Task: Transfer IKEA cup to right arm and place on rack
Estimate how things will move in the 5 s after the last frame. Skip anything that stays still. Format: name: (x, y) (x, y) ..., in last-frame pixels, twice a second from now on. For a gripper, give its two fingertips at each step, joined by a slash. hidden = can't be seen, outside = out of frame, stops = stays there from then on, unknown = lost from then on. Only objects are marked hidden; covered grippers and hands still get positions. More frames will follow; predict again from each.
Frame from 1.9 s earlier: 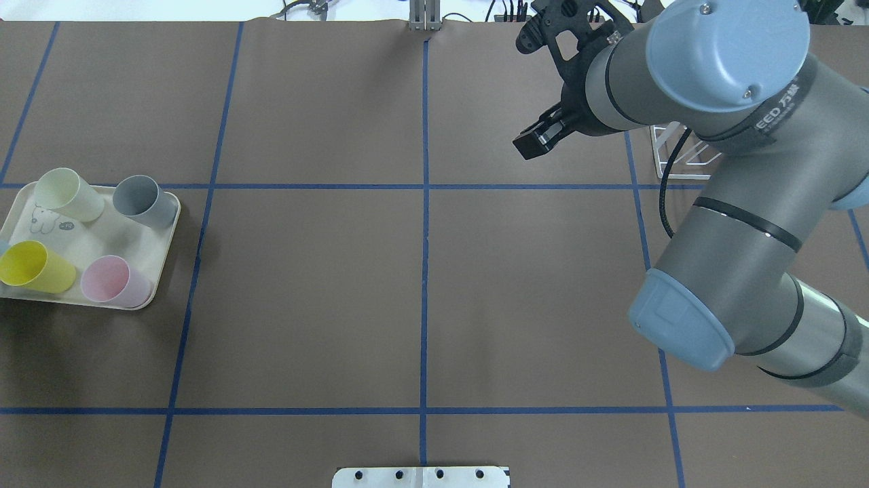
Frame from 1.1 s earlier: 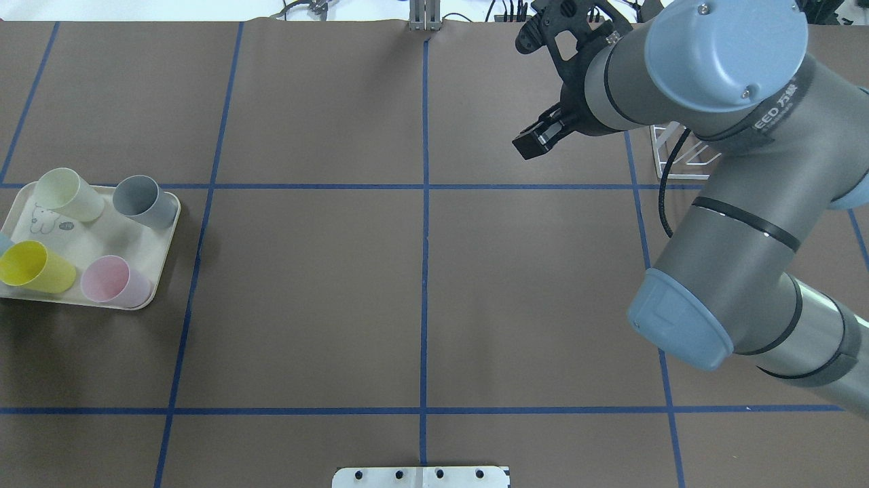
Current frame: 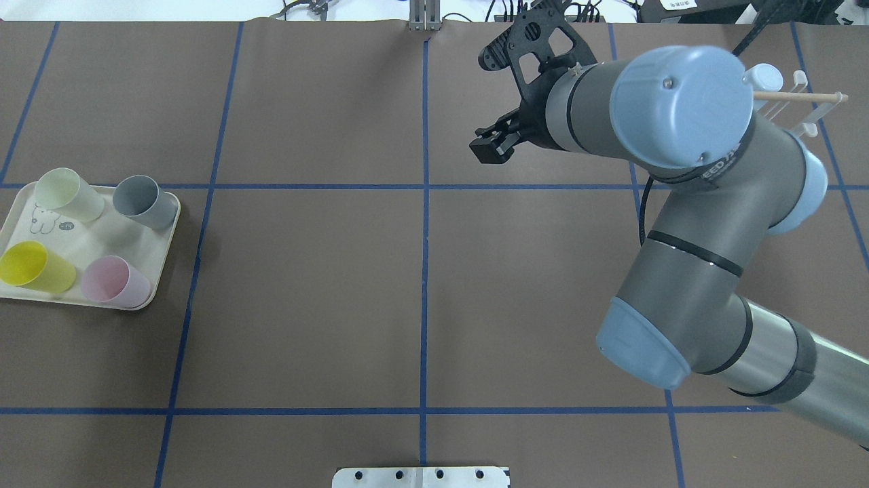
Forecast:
light blue cup: hidden (109, 89) (218, 110) (333, 132) (354, 146) (354, 150) (358, 158) (363, 165) (367, 171) stops
robot's left gripper: outside (22, 86)/(22, 85) (227, 114)/(228, 113) (304, 137)/(305, 135) (331, 150)/(332, 149) (330, 155)/(331, 154) (335, 165)/(336, 163) (340, 173)/(341, 172) stops
robot's right gripper: (463, 146)/(511, 103) (420, 176)/(465, 130) (396, 206)/(435, 151) (376, 219)/(418, 162) (366, 225)/(409, 166) (366, 227)/(408, 167) (364, 226)/(407, 166) (363, 226)/(406, 165) (362, 223)/(402, 167) stops

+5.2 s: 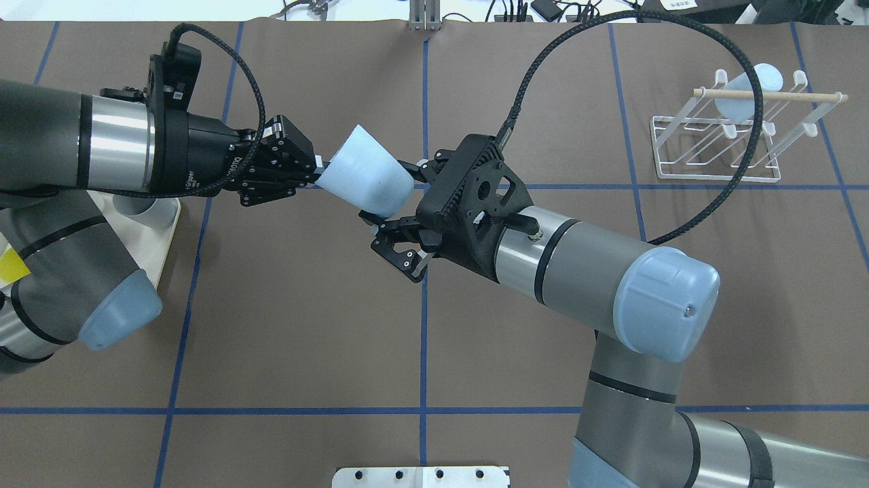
light blue cup: (367, 172) (367, 173) (367, 174) (368, 174) (416, 143) (507, 97) (617, 61) (726, 36) (792, 63) (790, 85) (787, 106)
robot's left gripper: (342, 175)/(343, 174) (342, 176)/(343, 175) (337, 179)/(347, 168) (305, 181)/(336, 148) (228, 169)/(258, 148) (150, 158)/(181, 155) (120, 151)/(155, 155) stops
robot's right gripper: (363, 218)/(398, 169) (363, 215)/(395, 172) (364, 215)/(394, 173) (367, 214)/(397, 171) (409, 189)/(439, 149) (515, 136)/(536, 93) (630, 84)/(638, 35) (764, 52)/(755, 5) (849, 70)/(828, 30) (825, 103)/(803, 67) (820, 124)/(797, 91)

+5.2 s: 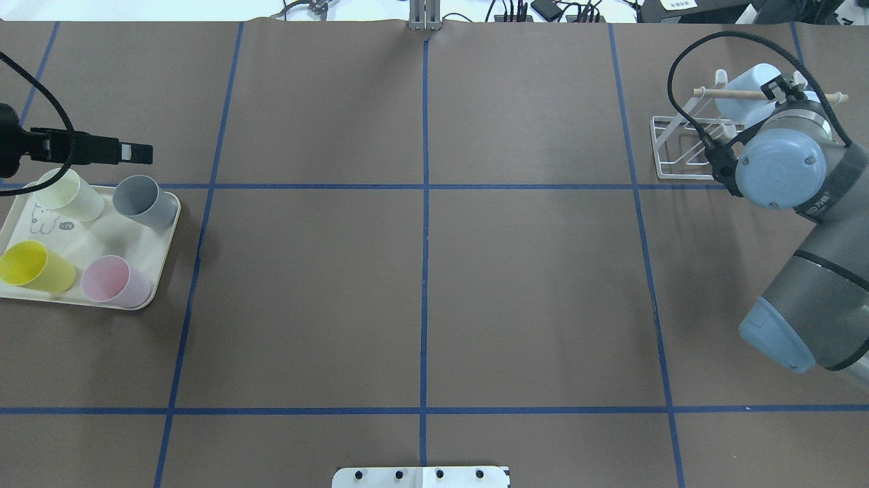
light blue cup: (786, 114) (780, 118) (773, 122) (764, 131) (752, 142) hidden hidden hidden (752, 142) stops
robot's left gripper: (118, 152)/(152, 156) (118, 152)/(152, 156) (118, 152)/(153, 156) (118, 152)/(152, 156) (117, 152)/(152, 157) (79, 153)/(116, 165) (3, 147)/(48, 170) outside/(28, 194) outside/(2, 225) outside/(9, 253) outside/(22, 264)
robot's right gripper: (818, 126)/(795, 93) (811, 130)/(787, 98) (810, 132)/(785, 101) (810, 139)/(777, 95) (794, 129)/(764, 82) (730, 137)/(730, 78) (635, 154)/(668, 97) (532, 173)/(582, 128) (515, 183)/(566, 140) stops

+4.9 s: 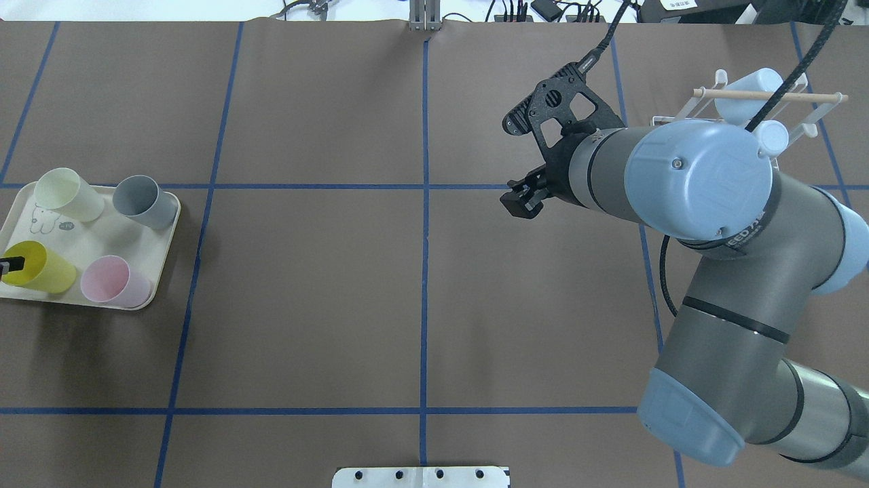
yellow cup: (37, 267) (37, 267) (37, 267) (34, 266) (33, 248) (83, 195) (133, 142) (248, 110) (346, 139) (384, 162) (395, 170)
robot's left gripper: outside/(21, 263) (6, 250)/(21, 258) (12, 251)/(23, 257) (17, 254)/(18, 255) outside outside (8, 137)/(9, 137) (176, 106)/(177, 105) (313, 139)/(314, 138) (351, 169)/(352, 168) (360, 174)/(361, 173)
robot's right gripper: (514, 188)/(564, 144) (516, 188)/(566, 145) (517, 188)/(567, 145) (518, 189)/(567, 146) (514, 191)/(564, 148) (487, 189)/(534, 148) (458, 200)/(502, 159) (427, 226)/(466, 178) (421, 245)/(456, 191) stops

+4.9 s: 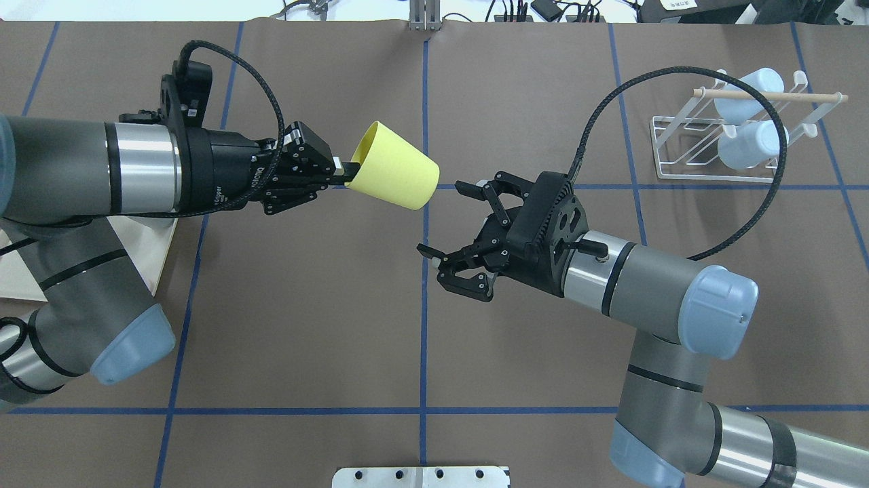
yellow cup: (392, 167) (404, 180) (413, 195) (417, 201) (419, 203) (420, 203) (422, 202) (423, 202) (424, 202) (424, 201) (432, 188)
robot's left gripper: (358, 173)/(358, 172) (367, 181)/(368, 180) (379, 198)/(380, 197) (384, 209)/(385, 208) (385, 210)/(386, 209) (387, 209)/(388, 208) (390, 208)/(391, 207) (391, 207)/(392, 206) (392, 207)/(392, 206) (392, 205)/(395, 202) (359, 202)/(388, 174)
robot's right gripper: (420, 247)/(454, 189) (416, 244)/(451, 187) (415, 242)/(451, 185) (416, 240)/(451, 182) (415, 242)/(450, 183) (414, 244)/(449, 185) (413, 242)/(445, 187) (410, 237)/(438, 189) (409, 234)/(435, 189) (408, 233)/(435, 188) (414, 223)/(441, 179)

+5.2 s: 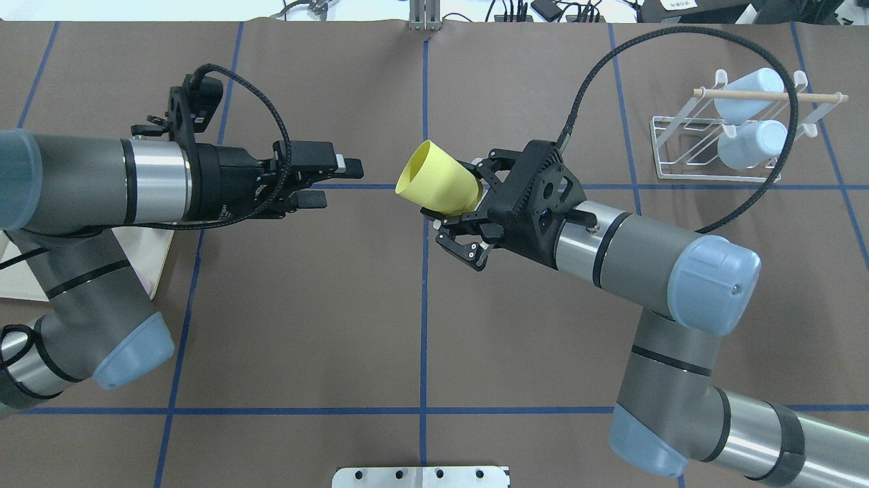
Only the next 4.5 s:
yellow cup: (437, 179) (486, 129) (579, 82) (687, 58) (765, 76) (817, 95) (820, 107) (820, 110) (823, 120) (823, 127)
robot's left gripper: (340, 199)/(373, 169) (285, 191)/(321, 174) (274, 188)/(311, 175) stops
robot's right gripper: (423, 212)/(450, 170) (474, 166)/(501, 125) (578, 113)/(597, 67) (723, 66)/(726, 15) (835, 79)/(819, 35) (858, 107)/(840, 68) (857, 117)/(839, 80) (855, 114)/(835, 77) (861, 129)/(840, 93) (860, 134)/(838, 100)

